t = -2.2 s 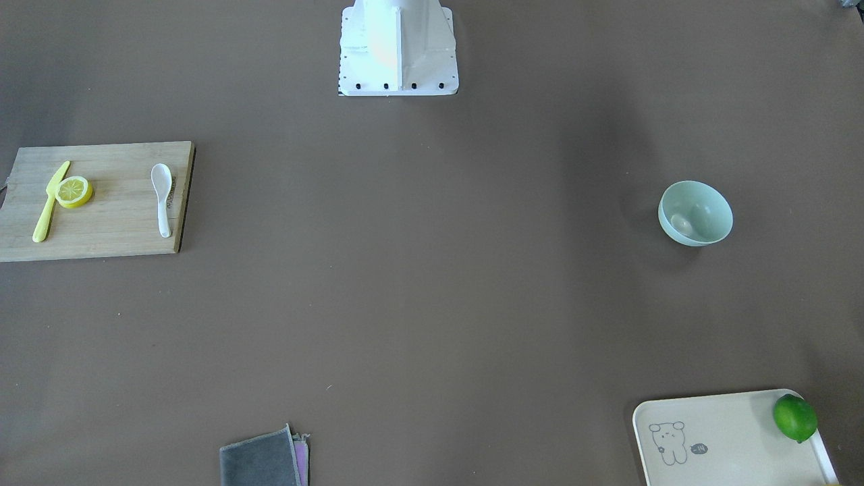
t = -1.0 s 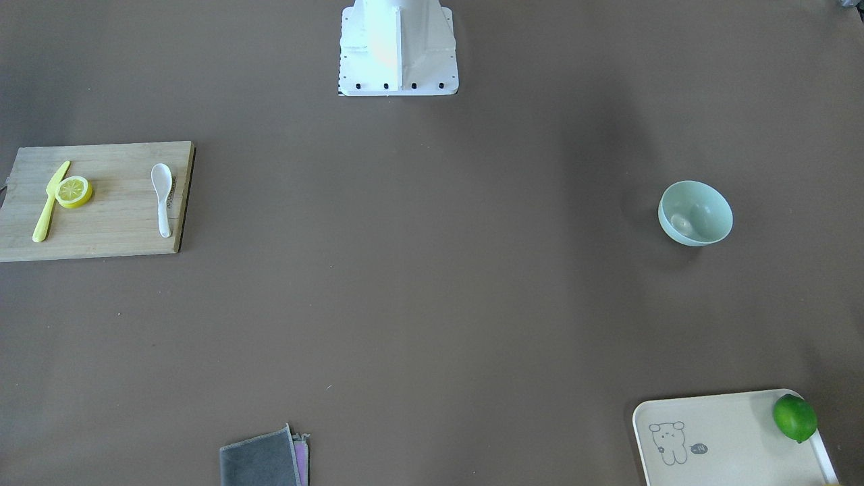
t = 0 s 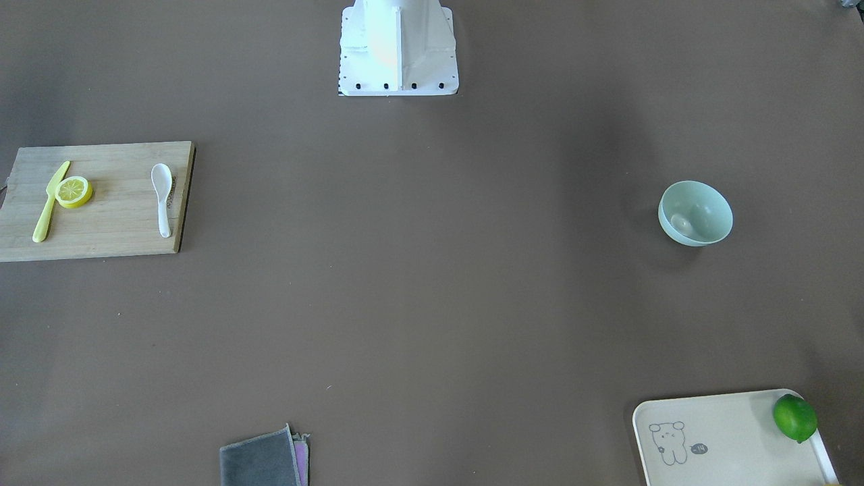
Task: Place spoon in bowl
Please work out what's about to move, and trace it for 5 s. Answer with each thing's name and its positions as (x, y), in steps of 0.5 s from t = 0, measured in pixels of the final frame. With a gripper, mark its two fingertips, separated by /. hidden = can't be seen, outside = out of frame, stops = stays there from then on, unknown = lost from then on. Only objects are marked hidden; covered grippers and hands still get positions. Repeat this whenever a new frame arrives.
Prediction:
pale green bowl: (695, 213) (695, 213) (695, 213) (695, 213) (685, 208) (669, 203) (562, 214) (465, 224) (438, 225) (411, 227) (408, 227)
robot's left gripper: outside (845, 201)/(798, 186) (786, 225)/(744, 211) (746, 223)/(707, 208) (723, 219)/(696, 208) (699, 216)/(698, 215) (621, 233)/(619, 233) (488, 229)/(486, 229) (444, 219)/(442, 219) (444, 222)/(440, 222) (460, 217)/(419, 210)
robot's right gripper: outside outside outside outside outside outside (9, 183)/outside (56, 199)/(4, 204) (78, 197)/(27, 201) (85, 195)/(34, 200) (102, 191)/(52, 197)

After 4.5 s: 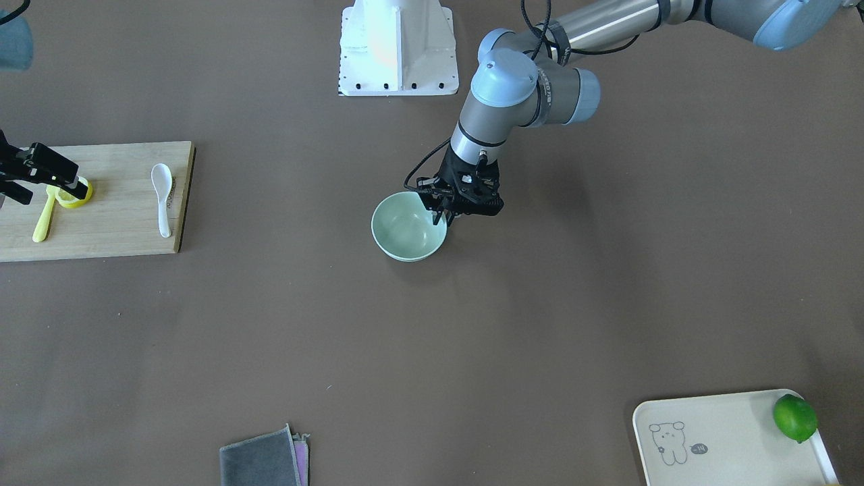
white spoon: (162, 196) (162, 196) (162, 196) (162, 196) (162, 196) (162, 196) (162, 196) (162, 196) (163, 196) (170, 195) (206, 198)
robot's left gripper: (445, 222)/(439, 222) (461, 216)/(418, 208) (491, 230)/(440, 220) (543, 256)/(488, 245) (565, 265)/(510, 252) (570, 266)/(514, 254) (578, 267)/(523, 255) (578, 266)/(523, 254) (578, 266)/(523, 254) (578, 266)/(523, 254) (586, 268)/(531, 257)
robot's right gripper: (85, 194)/(35, 199) (104, 191)/(54, 197) (151, 194)/(102, 198) (179, 189)/(132, 195) (183, 194)/(137, 199) (185, 198)/(137, 203) (183, 205)/(149, 208) (183, 208)/(158, 210) (177, 210)/(167, 211) (170, 207)/(161, 208) (219, 209)/(210, 210)

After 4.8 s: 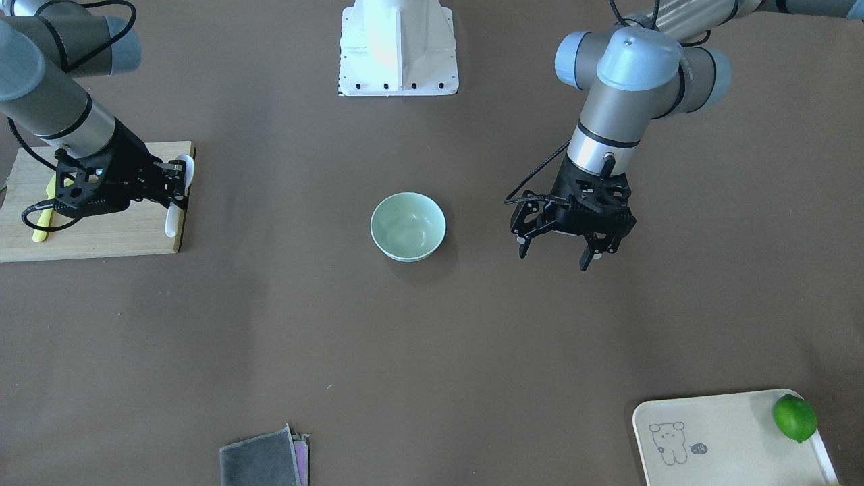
white spoon: (178, 192) (250, 209) (322, 226) (394, 243) (402, 244) stops
robot's left gripper: (580, 267)/(525, 255) (616, 271)/(560, 262) (717, 269)/(656, 261) (759, 268)/(697, 261) (775, 268)/(712, 263) (777, 269)/(714, 264) (798, 262)/(733, 255) outside/(841, 227) outside outside outside
robot's right gripper: (188, 206)/(179, 207) (279, 224)/(269, 225) (356, 256)/(346, 257) (402, 254)/(393, 255) (416, 242)/(407, 243) (429, 241)/(399, 245) (383, 217)/(329, 222) (213, 179)/(153, 188) (15, 178)/outside outside outside

